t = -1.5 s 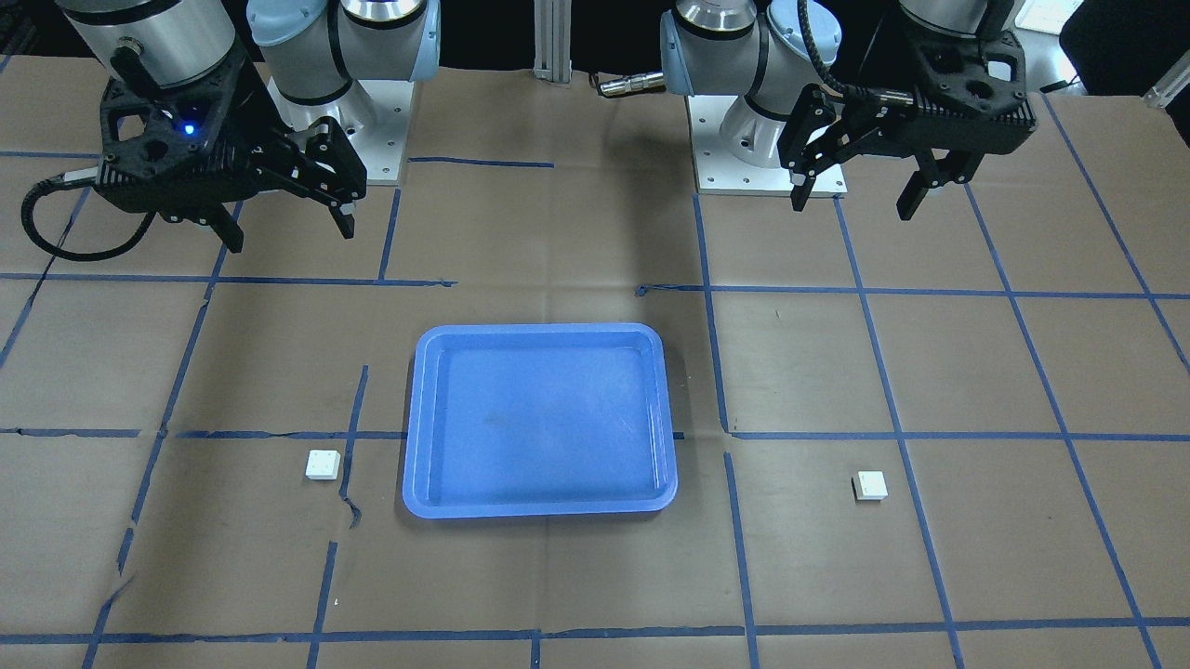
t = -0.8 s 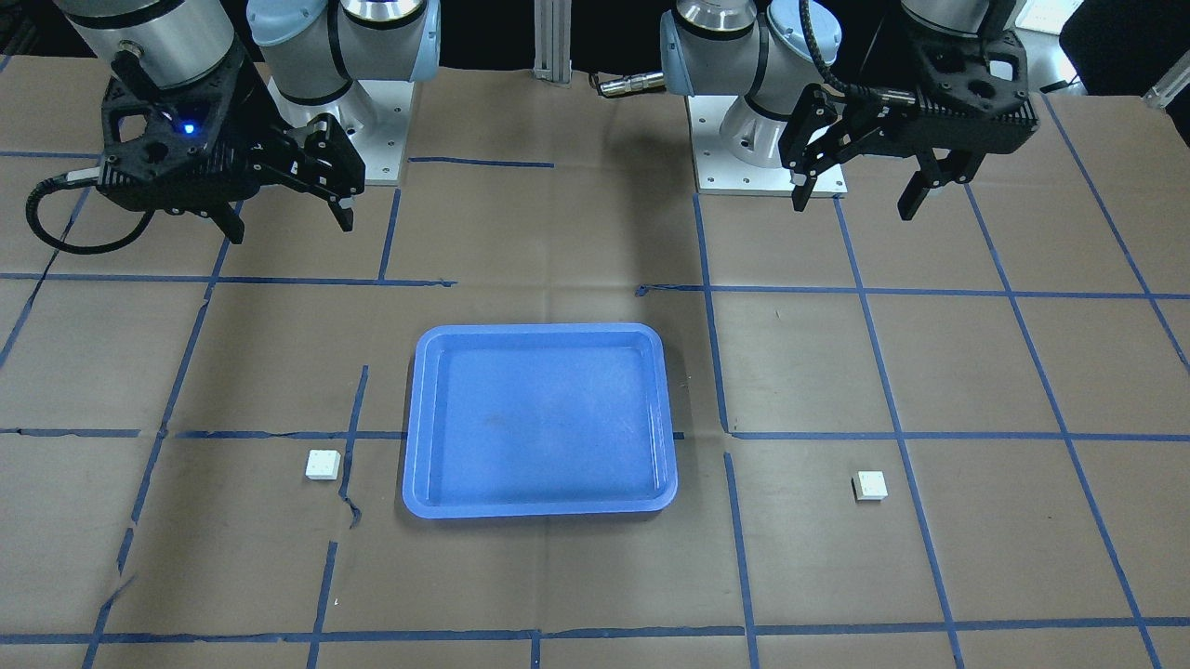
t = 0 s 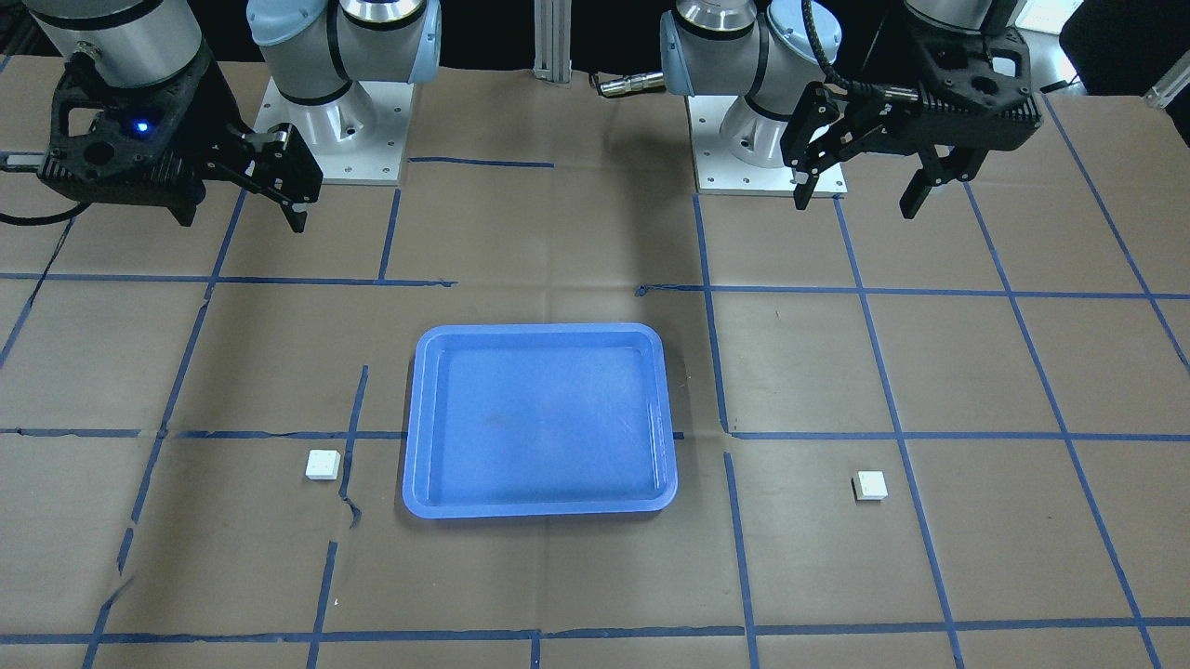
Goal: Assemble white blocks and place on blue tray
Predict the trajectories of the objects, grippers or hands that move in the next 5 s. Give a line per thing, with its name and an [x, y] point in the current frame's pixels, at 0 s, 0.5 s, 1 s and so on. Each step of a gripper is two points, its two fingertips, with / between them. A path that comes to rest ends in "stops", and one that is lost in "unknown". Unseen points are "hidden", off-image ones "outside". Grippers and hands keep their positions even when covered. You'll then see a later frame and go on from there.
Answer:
robot's left gripper: [903, 211]/[802, 207] [903, 211]/[802, 207] [902, 211]/[801, 207] [902, 217]/[802, 213] [926, 308]/[835, 309] [956, 426]/[876, 422] [933, 456]/[863, 452] [917, 475]/[855, 471] [894, 473]/[865, 472] [862, 470]/[835, 466] [735, 460]/[711, 445]
robot's right gripper: [298, 225]/[196, 219] [297, 224]/[195, 218] [298, 223]/[196, 217] [296, 220]/[192, 215] [294, 209]/[188, 215] [293, 202]/[188, 230] [283, 209]/[189, 260] [266, 242]/[204, 317] [245, 288]/[217, 373] [261, 332]/[246, 411] [296, 356]/[284, 425]

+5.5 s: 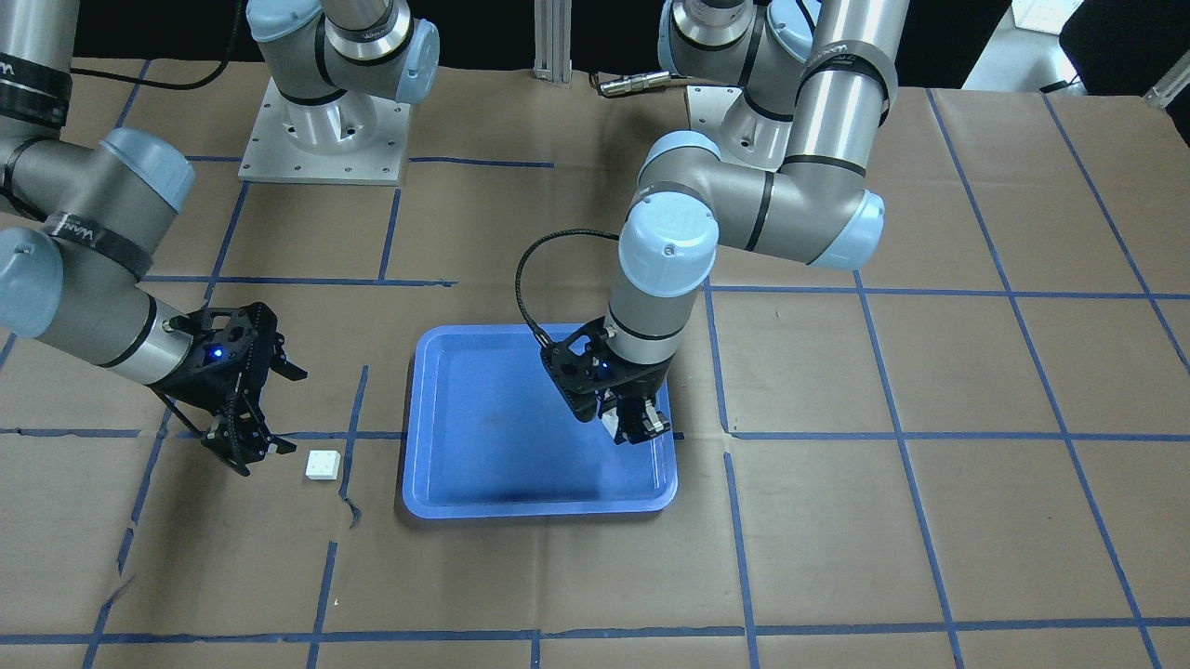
small white block: [324, 465] [324, 465] [324, 465] [324, 465] [322, 464] [320, 463] [326, 452] [353, 435] [411, 418] [470, 401] [511, 390]
small white block: [617, 424] hidden hidden hidden hidden [550, 394] stops
robot's left gripper: [616, 424]/[604, 402] [567, 397]/[563, 374] [557, 395]/[556, 372] [556, 402]/[555, 371] [555, 404]/[553, 353] [599, 346]/[589, 288] [705, 261]/[650, 203] [764, 237]/[675, 216] [792, 222]/[699, 220] [811, 219]/[719, 220] [814, 216]/[722, 218]
robot's right gripper: [307, 383]/[295, 450] [316, 406]/[302, 473] [319, 420]/[305, 485] [322, 426]/[310, 485] [323, 438]/[314, 480] [317, 451]/[312, 476] [305, 453]/[299, 480] [356, 422]/[352, 449] [452, 397]/[451, 422] [499, 383]/[499, 406] [506, 384]/[506, 406]

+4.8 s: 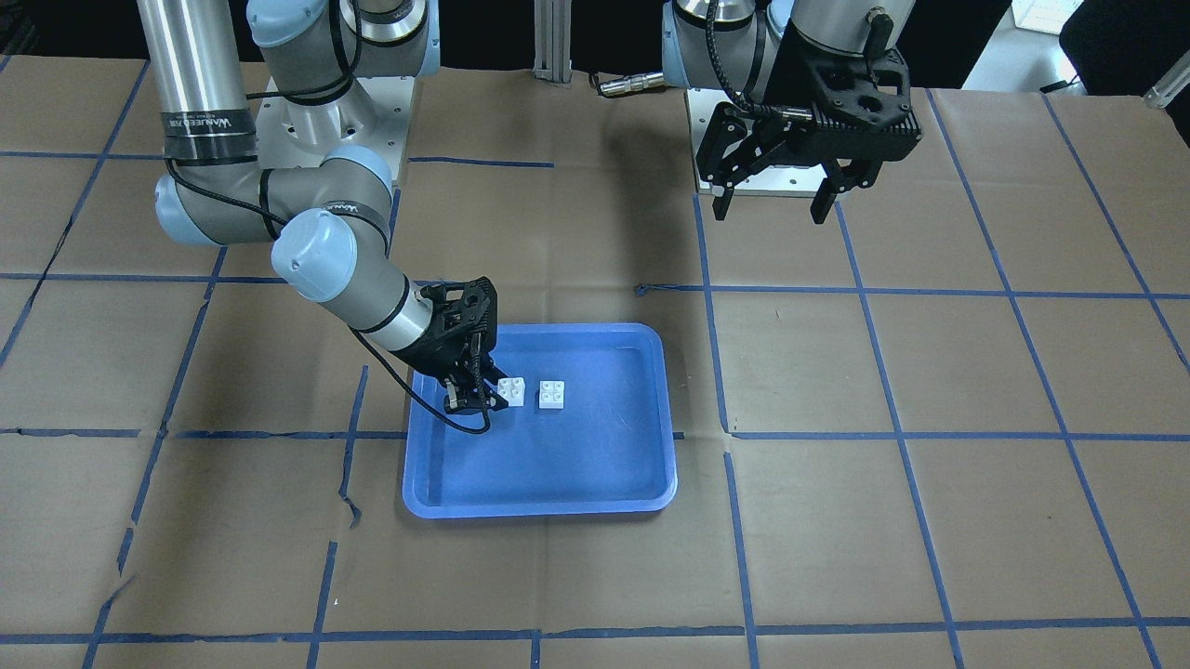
robot's left gripper: [813, 217]/[721, 218] [821, 213]/[727, 214] [831, 210]/[736, 213] stops
robot's right gripper: [505, 383]/[505, 405] [507, 385]/[506, 407] [517, 382]/[515, 404] [519, 381]/[517, 403] [522, 382]/[520, 404] [519, 383]/[518, 405] [520, 382]/[519, 404] [524, 381]/[523, 403] [525, 381]/[524, 404] [525, 372]/[522, 411] [516, 361]/[507, 420]

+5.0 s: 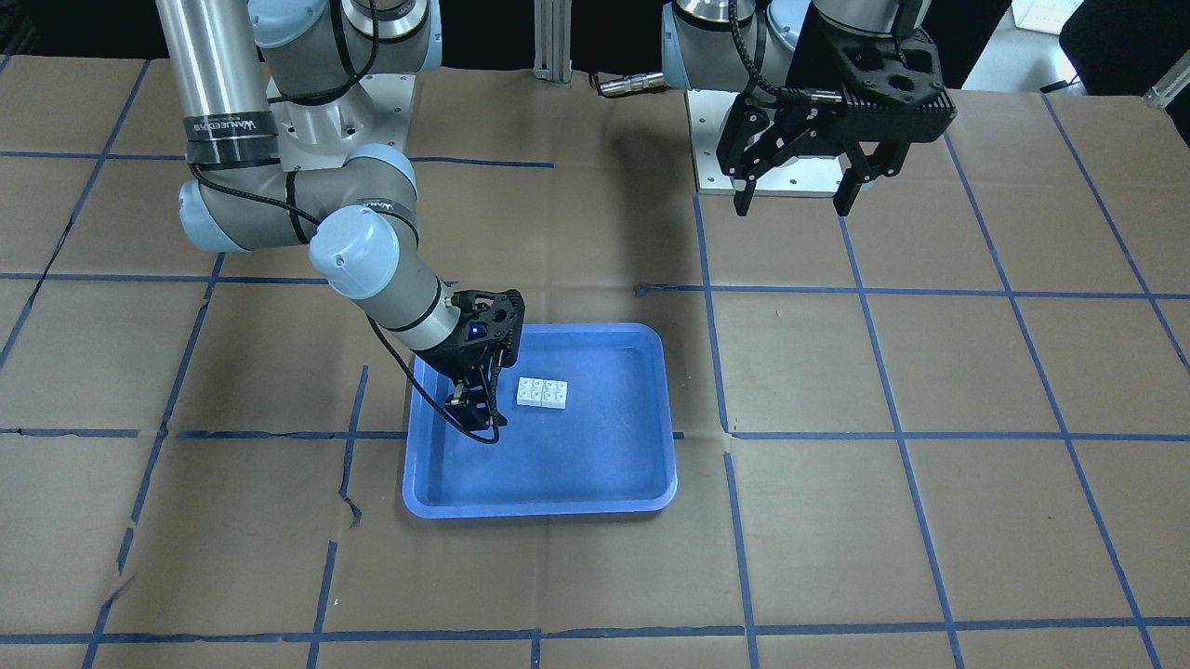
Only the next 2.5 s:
robot's right gripper: [516, 361]/[507, 420] [486, 334]/[462, 398] [415, 324]/[359, 381] [331, 299]/[239, 324] [315, 227]/[216, 235] [320, 212]/[224, 213]

